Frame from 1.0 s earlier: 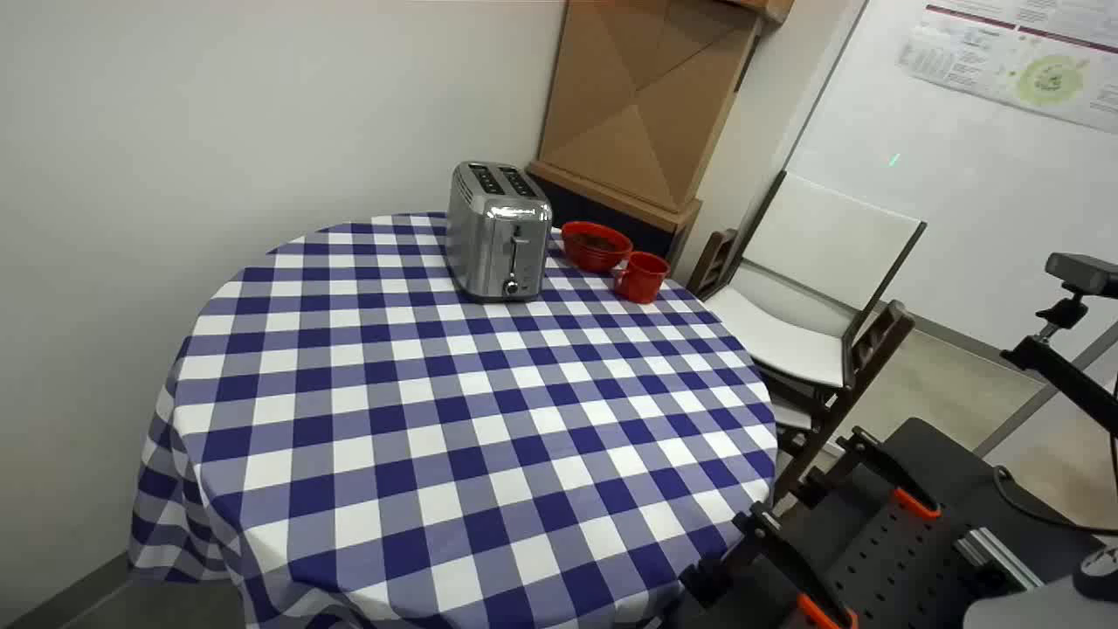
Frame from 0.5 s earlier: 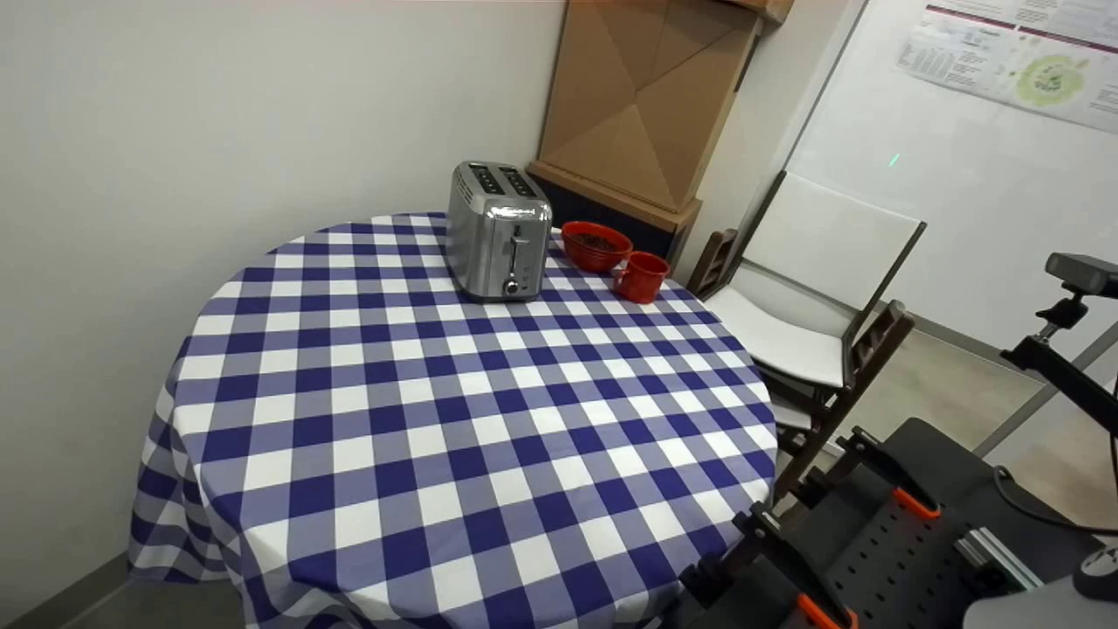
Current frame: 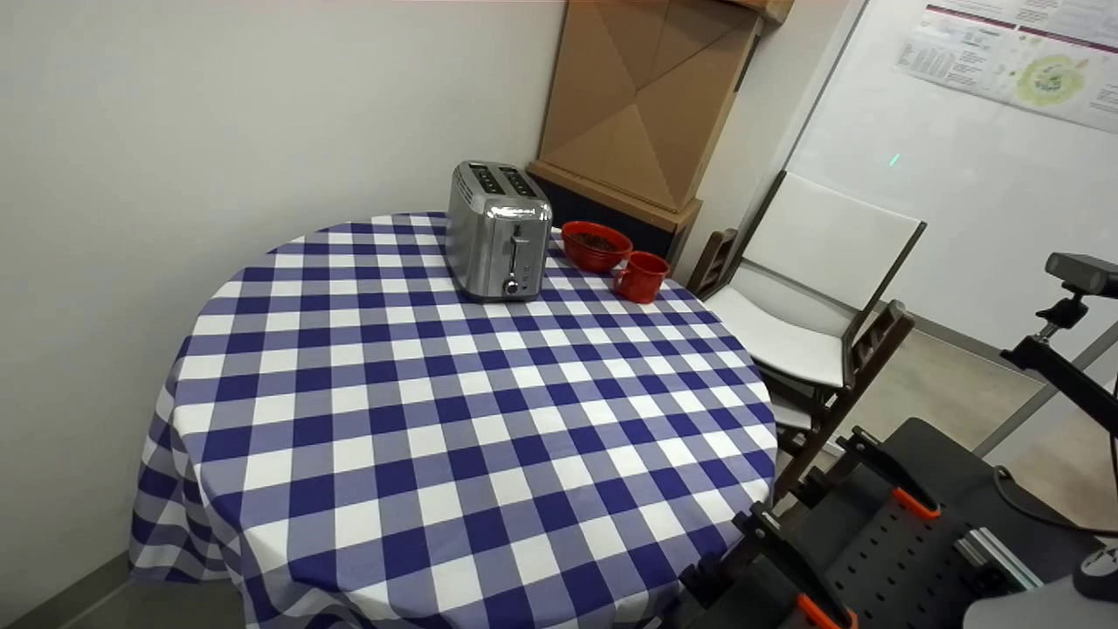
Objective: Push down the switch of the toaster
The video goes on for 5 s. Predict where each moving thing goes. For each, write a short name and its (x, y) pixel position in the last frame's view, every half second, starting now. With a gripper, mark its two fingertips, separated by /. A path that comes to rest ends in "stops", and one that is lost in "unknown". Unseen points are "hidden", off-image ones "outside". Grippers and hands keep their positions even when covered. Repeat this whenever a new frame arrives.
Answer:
toaster lever switch: (519, 241) (519, 241) (519, 241) (519, 241) (519, 241) (519, 241) (519, 241) (519, 241) (519, 241) (517, 253) (516, 270)
gripper: outside (740, 34)/(657, 19) (689, 94)/(621, 84) (645, 132)/(612, 129) (590, 146)/(590, 146) (559, 177)/(559, 177) (535, 194)/(535, 194) (520, 213)/(520, 213) (520, 228)/(520, 228) (516, 243)/(516, 244) (515, 264)/(514, 264)

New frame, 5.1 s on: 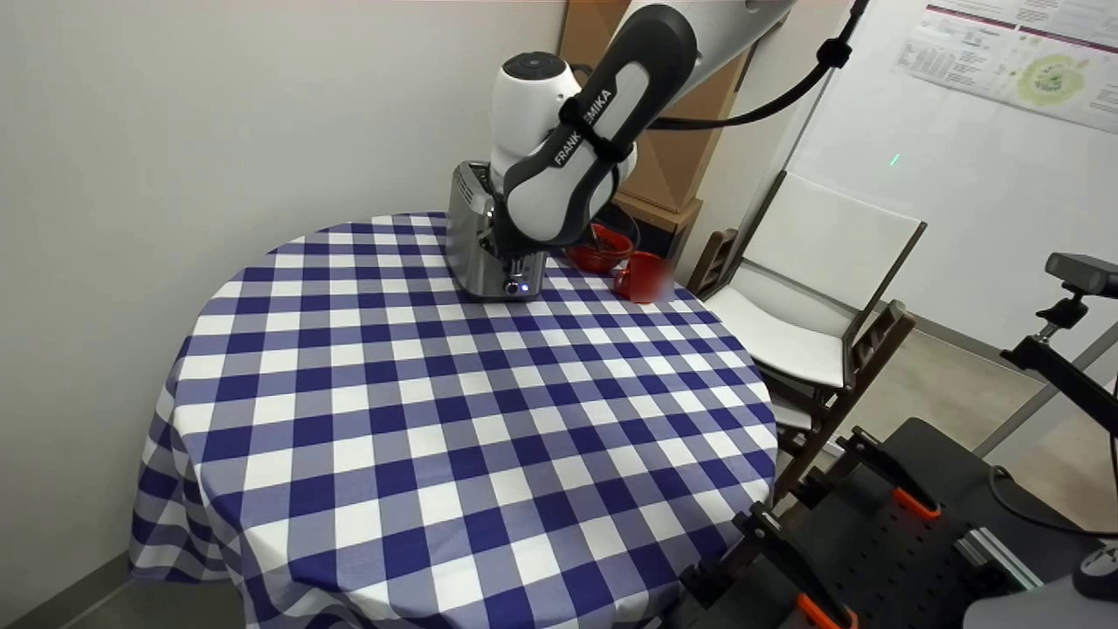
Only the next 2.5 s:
gripper: (514, 268)/(513, 268) (515, 266)/(514, 266) (515, 255)/(515, 255) (560, 220)/(557, 220) (654, 169)/(612, 168) (684, 130)/(615, 126)

